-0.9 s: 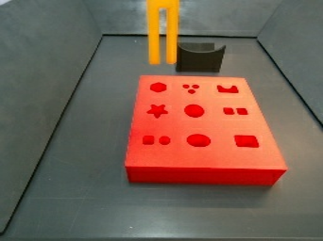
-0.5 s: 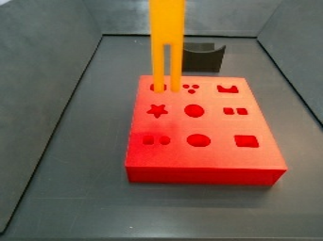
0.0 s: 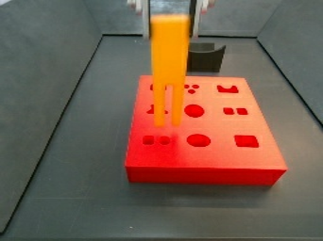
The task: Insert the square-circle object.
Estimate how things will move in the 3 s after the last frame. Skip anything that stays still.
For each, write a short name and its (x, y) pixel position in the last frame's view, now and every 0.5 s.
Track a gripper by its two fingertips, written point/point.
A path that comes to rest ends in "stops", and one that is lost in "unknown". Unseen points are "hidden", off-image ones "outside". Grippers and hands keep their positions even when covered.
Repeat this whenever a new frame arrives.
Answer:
orange square-circle peg: (170, 64) (161, 97) (162, 91) (161, 83) (159, 85) (157, 89) (159, 91)
robot gripper: (149, 38)/(191, 37) (141, 74)/(184, 73) (143, 63)/(184, 65) (141, 56)/(183, 58) (139, 59)/(180, 61) (138, 64)/(179, 66) (141, 66)/(180, 68)

